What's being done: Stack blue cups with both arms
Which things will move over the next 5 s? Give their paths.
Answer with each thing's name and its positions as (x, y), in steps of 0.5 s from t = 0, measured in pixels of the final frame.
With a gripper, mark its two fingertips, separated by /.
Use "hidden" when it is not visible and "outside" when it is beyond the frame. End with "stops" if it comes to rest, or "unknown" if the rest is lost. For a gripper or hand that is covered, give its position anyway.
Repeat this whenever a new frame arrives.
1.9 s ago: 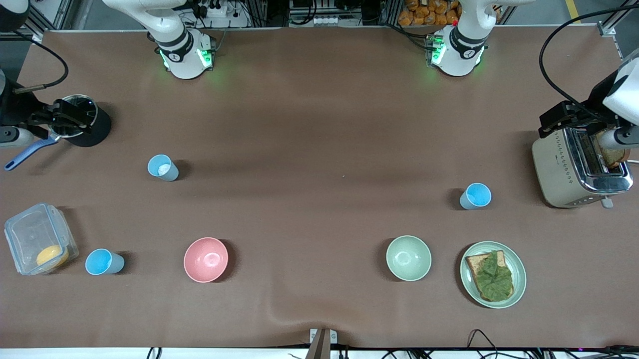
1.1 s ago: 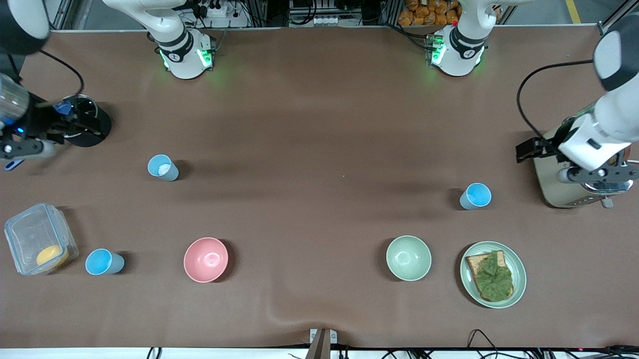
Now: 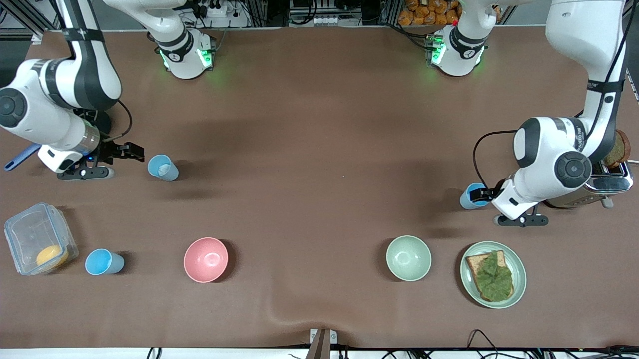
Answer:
pale blue cup: (163, 168) (163, 168) (163, 168) (163, 168) (162, 166) (157, 165) (185, 172) (253, 175) (317, 178) (322, 179) (320, 182)
bright blue cup: (475, 196) (475, 196) (475, 196) (480, 197) (477, 192) (463, 189) (464, 183) (460, 182) (456, 182) (453, 182) (447, 181)
robot's left gripper: (474, 200)/(503, 200) (472, 199)/(498, 198) (477, 197)/(494, 196) (485, 198)/(486, 198) (493, 191)/(494, 191) (473, 190)/(474, 190) (475, 183)/(477, 183) (469, 182)/(471, 182) (467, 182)/(468, 182) (463, 182)/(464, 182) (457, 180)/(458, 180)
robot's right gripper: (112, 161)/(141, 159) (119, 162)/(146, 160) (128, 162)/(154, 161) (131, 164)/(156, 163) (146, 164)/(150, 164) (143, 162)/(145, 162) (171, 170)/(171, 170) (252, 165)/(253, 165) (306, 172)/(307, 172) (312, 173)/(313, 174) (306, 174)/(316, 177)

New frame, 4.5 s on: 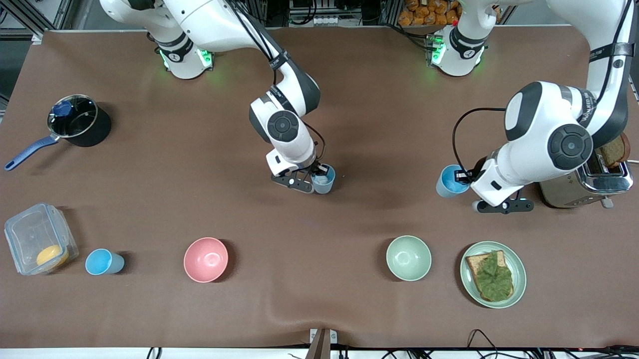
bright blue cup: (453, 182) (447, 181) (406, 172) (351, 166) (336, 170) (326, 174) (319, 178) stops
robot's left gripper: (463, 182)/(464, 181) (457, 180)/(458, 180) (420, 173)/(421, 173) (359, 163)/(360, 163) (327, 164)/(328, 164) (324, 168)/(325, 168) (328, 172)/(329, 172) (321, 182)/(343, 177) (393, 191)/(427, 180) (469, 176)/(508, 171) (500, 149)/(542, 148)
robot's right gripper: (312, 173)/(313, 174) (306, 174)/(316, 177) (276, 176)/(296, 180) (203, 178)/(231, 179) (126, 154)/(160, 152) (92, 145)/(127, 143) (74, 148)/(110, 147) (64, 151)/(99, 151) (62, 130)/(99, 130) (51, 123)/(90, 124) (41, 122)/(82, 123)

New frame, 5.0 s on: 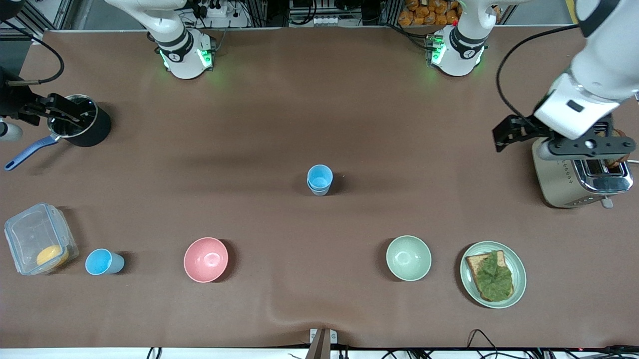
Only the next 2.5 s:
robot's left gripper: (498, 149)/(540, 148) (513, 151)/(555, 150) (523, 148)/(566, 145) (518, 143)/(560, 140) (519, 141)/(560, 139) (522, 135)/(564, 132)
robot's right gripper: (41, 122)/(83, 123) (36, 123)/(78, 121) (34, 117)/(74, 114) (32, 112)/(71, 110) (33, 113)/(72, 111) (38, 117)/(76, 115)

